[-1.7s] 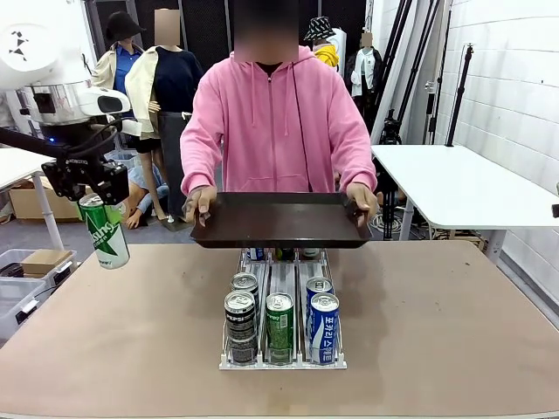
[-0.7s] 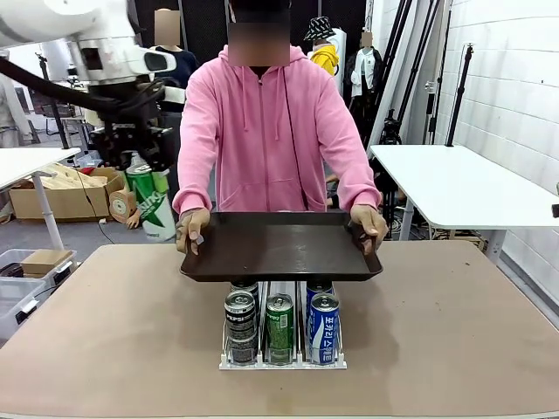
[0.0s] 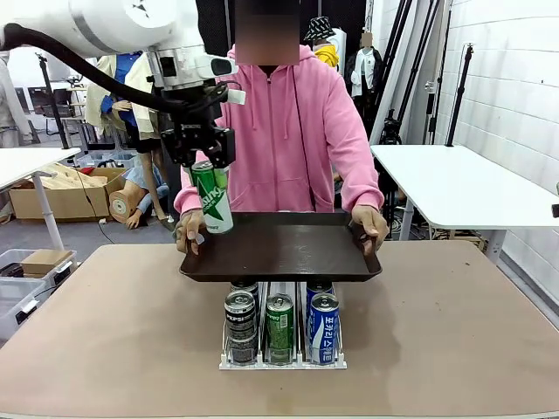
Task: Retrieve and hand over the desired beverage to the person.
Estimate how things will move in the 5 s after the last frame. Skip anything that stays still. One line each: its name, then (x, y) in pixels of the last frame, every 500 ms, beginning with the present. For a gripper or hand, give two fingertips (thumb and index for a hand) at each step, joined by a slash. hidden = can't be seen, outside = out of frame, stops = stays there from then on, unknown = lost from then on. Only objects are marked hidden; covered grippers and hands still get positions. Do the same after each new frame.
green and white soda can: (212, 197) (228, 203) (237, 210) (237, 220) (238, 223) stops
robot's left gripper: (215, 178)/(191, 174) (237, 180)/(214, 176) (245, 193)/(223, 188) (244, 202)/(223, 197) (244, 205)/(223, 200) (244, 203)/(222, 198) (250, 190)/(215, 182) (245, 176)/(209, 167) stops

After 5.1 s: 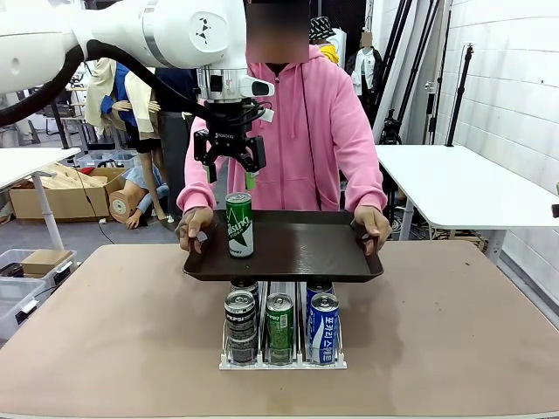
green and white soda can: (239, 225) (242, 208) (248, 174) (255, 157) (257, 180) (261, 203) (263, 207) stops
dark brown tray: (283, 245) (285, 230) (288, 197) (287, 176) (284, 193) (286, 215) (287, 222) stops
black Pepsi can: hidden (284, 235) (284, 235) (284, 235) (284, 235) (284, 235) (284, 235) (284, 233) (282, 223) (280, 182) (281, 165)
hand on the left: (192, 237)/(199, 252) (197, 222)/(202, 237) (208, 186)/(212, 201) (222, 165)/(224, 179) (230, 187)/(231, 199) (236, 205)/(236, 218) (257, 199)/(238, 218) (291, 222)/(272, 240) (292, 215)/(271, 232) (285, 170)/(269, 188) (292, 160)/(272, 171)
hand on the right: (374, 234)/(369, 254) (374, 218)/(369, 238) (368, 186)/(364, 203) (354, 165)/(351, 180) (338, 185)/(338, 198) (337, 209)/(337, 219) (338, 218)/(337, 227) stops
robot's left gripper: (246, 179)/(210, 170) (228, 149)/(189, 147) (152, 124)/(116, 143) (72, 126)/(59, 162) (38, 152)/(46, 187) (20, 163)/(34, 200) stops

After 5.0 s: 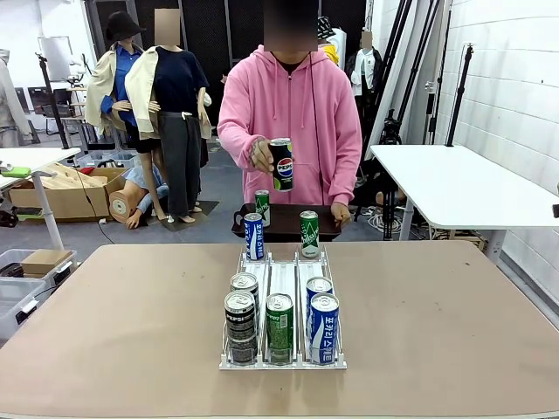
black Pepsi can: (281, 165) (281, 165) (281, 164) (282, 175) (282, 185) (283, 207) (284, 229) (284, 235) stops
hand on the left: (292, 160)/(272, 171) (292, 159)/(271, 171) (292, 159)/(271, 170) (292, 169)/(271, 182) (292, 179)/(272, 194) (292, 200)/(272, 216) (293, 221)/(272, 237) (293, 222)/(272, 239) (258, 192)/(254, 206) (240, 202)/(237, 215) (227, 209)/(226, 220)

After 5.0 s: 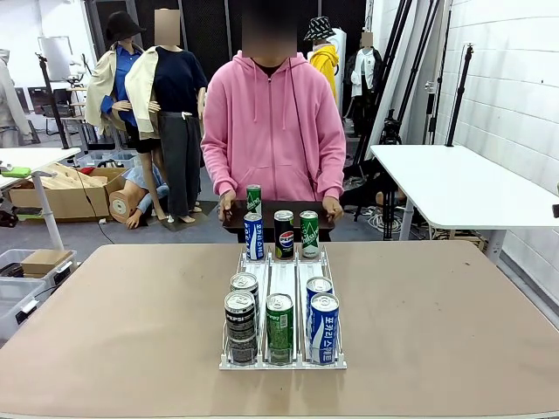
hand on the right: (331, 211)/(330, 222) (331, 213)/(330, 223) (336, 209)/(335, 220) (338, 209)/(336, 221) stops
robot's left gripper: (19, 161)/(32, 198) (21, 161)/(35, 198) (38, 157)/(45, 196) (98, 171)/(90, 202) (159, 189)/(136, 209) (206, 228)/(174, 237) (233, 262)/(195, 261) (251, 276)/(212, 270) (256, 287)/(217, 277) (257, 289)/(219, 277) (254, 299)/(217, 286)

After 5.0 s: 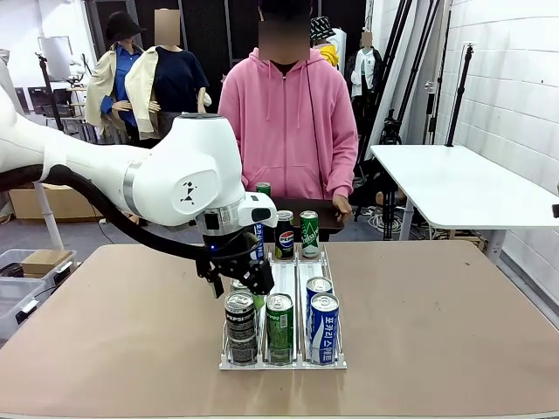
black Pepsi can: (242, 327) (242, 327) (242, 327) (242, 327) (241, 327) (241, 327) (241, 327) (238, 317) (235, 305) (201, 230) (137, 211)
black Pepsi can: (245, 306) (245, 306) (245, 306) (245, 306) hidden hidden hidden hidden (245, 308) (238, 330) (241, 327)
robot's left gripper: (254, 299)/(217, 286) (253, 307)/(216, 292) (254, 315)/(217, 300) (253, 317)/(216, 302) (250, 317)/(223, 306) (249, 317)/(224, 306) (249, 317)/(224, 306) (249, 317)/(224, 306) (246, 299)/(221, 288) (216, 226)/(189, 217) (159, 196)/(132, 188)

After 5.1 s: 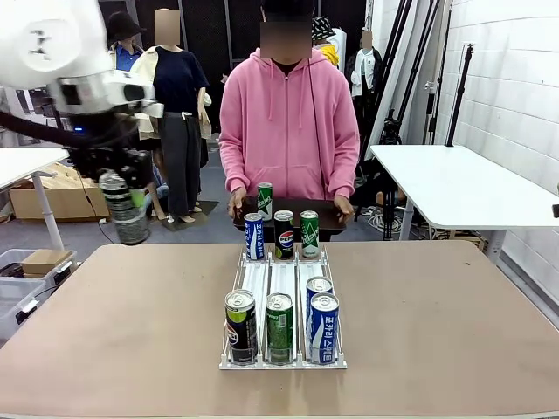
green and white soda can: (265, 202) (266, 202) (266, 203) (266, 203) (262, 193) (252, 168) (252, 172) (246, 196) (239, 220) (236, 226) (235, 226)
dark brown tray: (290, 215) (291, 215) (292, 215) (292, 215) (288, 206) (280, 184) (287, 191) (286, 217) (281, 242) (280, 247) (279, 246)
black Pepsi can: (124, 208) (94, 218) (95, 218) (95, 218) (95, 218) (95, 218) (95, 218) (99, 221) (105, 217) (132, 202) (151, 192)
hand on the left: (238, 207)/(238, 218) (239, 207)/(238, 219) (240, 208)/(239, 219) (240, 208)/(239, 219) (236, 196)/(235, 209) (227, 170)/(223, 186) (224, 175)/(218, 194) (209, 200)/(206, 222) (190, 232)/(196, 249) (185, 241)/(193, 256) (183, 242)/(192, 257)
hand on the right: (344, 211)/(341, 222) (345, 212)/(342, 223) (346, 212)/(342, 223) (346, 212)/(342, 223) (343, 202)/(341, 213) (340, 173)/(339, 188) (355, 176)/(354, 195) (367, 198)/(364, 221) (375, 228)/(368, 250) stops
robot's left gripper: (144, 194)/(117, 186) (100, 201)/(71, 196) (101, 203)/(72, 197) (101, 203)/(72, 197) (101, 203)/(72, 197) (101, 203)/(72, 197) (101, 203)/(72, 197) (102, 204)/(73, 199) (111, 204)/(82, 200) (137, 185)/(107, 181) (173, 175)/(143, 171)

